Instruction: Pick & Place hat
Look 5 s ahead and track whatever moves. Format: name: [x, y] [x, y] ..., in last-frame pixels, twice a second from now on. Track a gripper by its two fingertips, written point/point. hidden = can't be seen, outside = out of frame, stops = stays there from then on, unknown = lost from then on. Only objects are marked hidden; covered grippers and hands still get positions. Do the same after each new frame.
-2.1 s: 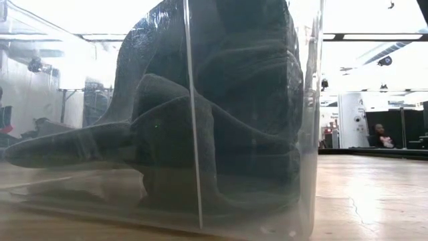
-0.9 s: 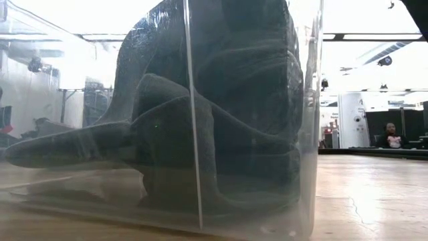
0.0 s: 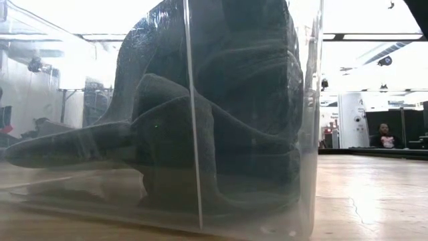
tan cap: hidden hidden [191, 7] [194, 26] [194, 38] [190, 42] [187, 44] [187, 44] [187, 41] [180, 28] [170, 17]

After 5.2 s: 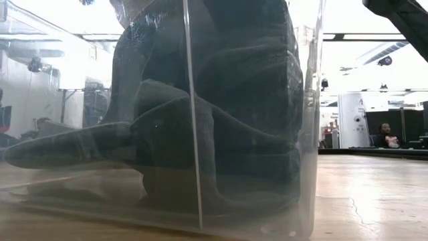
clear plastic bin: [150, 107] [150, 107] [150, 107] [154, 107] [161, 106] stops
tan cap: [167, 13] [177, 20] hidden hidden hidden hidden hidden hidden hidden hidden hidden
robot's right gripper: outside [197, 14]/[197, 14] [192, 54]/[193, 54] [188, 86]/[189, 87] [189, 86]/[193, 93] [189, 63]/[196, 76] [209, 36]/[216, 51] [205, 38]/[213, 56] [145, 16]/[154, 38] [159, 32]/[169, 52] [212, 96]/[221, 109]

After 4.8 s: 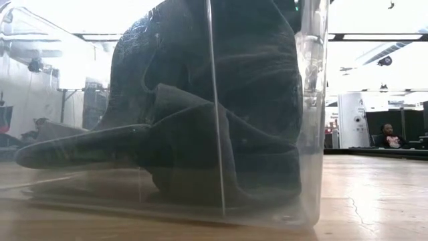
clear plastic bin: [160, 106] [160, 106] [160, 106] [160, 106] [160, 106] [165, 107] [172, 108] stops
brown cap: [127, 147] [127, 147] [127, 147] [137, 138] [147, 128] [156, 94] [167, 44] hidden hidden hidden hidden
robot's right gripper: [201, 73]/[211, 90] [216, 123]/[225, 134] [190, 143]/[200, 153] [189, 153]/[192, 156] [201, 112]/[201, 113] [229, 82]/[230, 82] [235, 47]/[235, 48] outside outside outside outside

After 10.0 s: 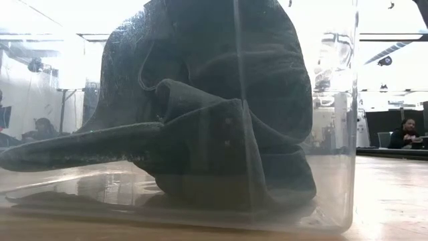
robot's right gripper: outside outside [201, 24]/[201, 24] [195, 54]/[195, 54] [193, 79]/[193, 79] [192, 99]/[192, 100] [196, 109]/[196, 110] [197, 109]/[198, 110] [188, 90]/[197, 99] [187, 62]/[197, 75] [191, 0]/[194, 10]

